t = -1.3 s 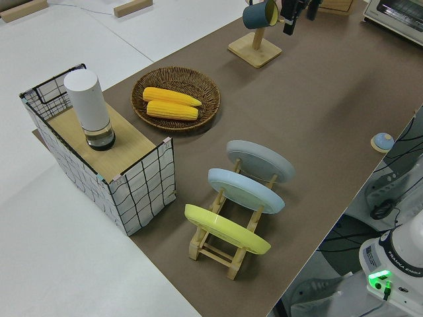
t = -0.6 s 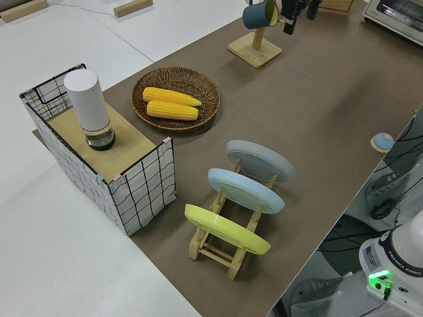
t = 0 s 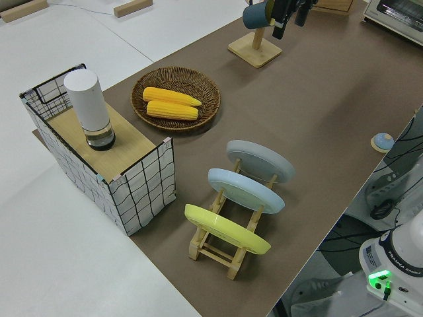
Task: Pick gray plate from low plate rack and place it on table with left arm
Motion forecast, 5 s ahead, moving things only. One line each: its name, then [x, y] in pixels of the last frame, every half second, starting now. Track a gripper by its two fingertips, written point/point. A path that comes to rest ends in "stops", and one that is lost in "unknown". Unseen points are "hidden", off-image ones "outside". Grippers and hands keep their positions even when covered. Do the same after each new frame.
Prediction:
gray plate: [260, 162] [260, 162] [260, 162] [260, 162] [260, 162] [260, 162] [260, 162] [260, 162] [261, 161] [262, 159] [269, 143]
black robot gripper: [277, 38]/[299, 25] [267, 62]/[291, 49] [258, 87]/[282, 72] [249, 112]/[274, 96] [251, 130]/[275, 115] [246, 149]/[271, 133] [243, 163]/[267, 146] [246, 167]/[265, 153] [251, 164]/[259, 158] [256, 159]/[261, 155] [265, 143]/[269, 139]

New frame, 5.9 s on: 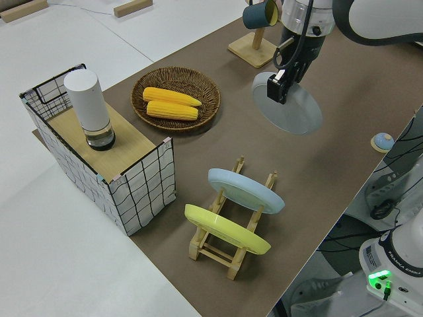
gray plate: [288, 103] [296, 93] [304, 84] hidden hidden hidden hidden hidden hidden [299, 135] [299, 135]
black robot gripper: [282, 103]/[287, 99] [288, 98]/[291, 94] [292, 96]/[296, 91] [294, 106]/[297, 101] [295, 116]/[298, 111] [295, 127]/[298, 122] [291, 134]/[295, 127] [283, 132]/[292, 119] [274, 129]/[288, 112] [268, 118]/[286, 96] [265, 88]/[289, 66]

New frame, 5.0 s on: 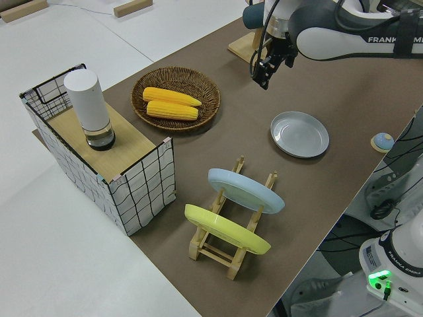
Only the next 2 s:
black robot gripper: [265, 88]/[289, 66] [265, 52]/[293, 32] [270, 40]/[299, 26] [272, 41]/[300, 27] [273, 43]/[301, 29]

